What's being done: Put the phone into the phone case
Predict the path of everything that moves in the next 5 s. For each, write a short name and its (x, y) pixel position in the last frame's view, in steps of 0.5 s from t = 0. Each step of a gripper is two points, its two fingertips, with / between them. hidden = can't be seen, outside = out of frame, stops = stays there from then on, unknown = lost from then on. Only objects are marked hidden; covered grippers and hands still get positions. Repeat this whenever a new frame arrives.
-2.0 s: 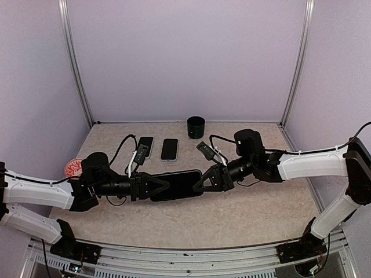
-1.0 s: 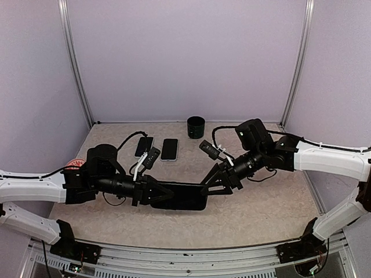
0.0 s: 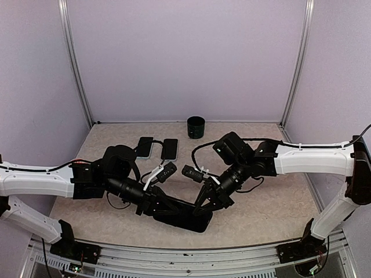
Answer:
black phone in black case: (183, 214) (182, 218) (186, 197) (187, 174) (185, 170) (183, 170) (184, 176) (187, 185) (189, 180) (193, 163) (196, 152)
robot's left gripper: (177, 209)/(177, 211) (177, 200)/(180, 210) (158, 172)/(163, 184) (153, 168)/(159, 175) (165, 171)/(169, 174) (173, 169)/(174, 170) (176, 173)/(176, 174) (180, 184)/(180, 184) (178, 182)/(181, 187) (148, 163)/(156, 165) (132, 162)/(141, 162)
robot's right gripper: (194, 214)/(193, 213) (192, 217)/(191, 215) (195, 203)/(195, 202) (198, 178)/(198, 177) (195, 175)/(195, 174) (190, 177)/(190, 176) (188, 181)/(189, 179) (192, 189)/(192, 189) (193, 191)/(193, 191) (195, 166)/(196, 166) (200, 152)/(200, 152)

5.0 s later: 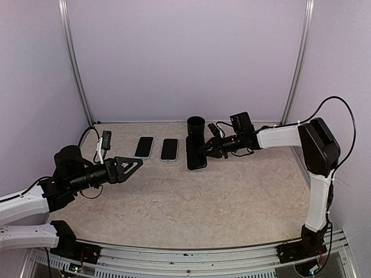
robot's left gripper: (132, 162)/(141, 162) (130, 163)/(140, 162) (129, 163)/(139, 161) (129, 166)/(139, 164) (129, 167)/(138, 165) (129, 168)/(139, 166) (130, 169)/(140, 166) (130, 169)/(140, 166) (131, 170)/(141, 167) (115, 146)/(130, 142) (81, 140)/(101, 132)
robot's right gripper: (200, 152)/(200, 152) (198, 150)/(199, 151) (198, 149)/(199, 150) (199, 149)/(200, 150) (200, 148)/(201, 149) (202, 149)/(202, 150) (204, 148)/(206, 150) (207, 146)/(211, 152) (208, 148)/(213, 154) (219, 144)/(236, 149) (263, 136)/(282, 134)

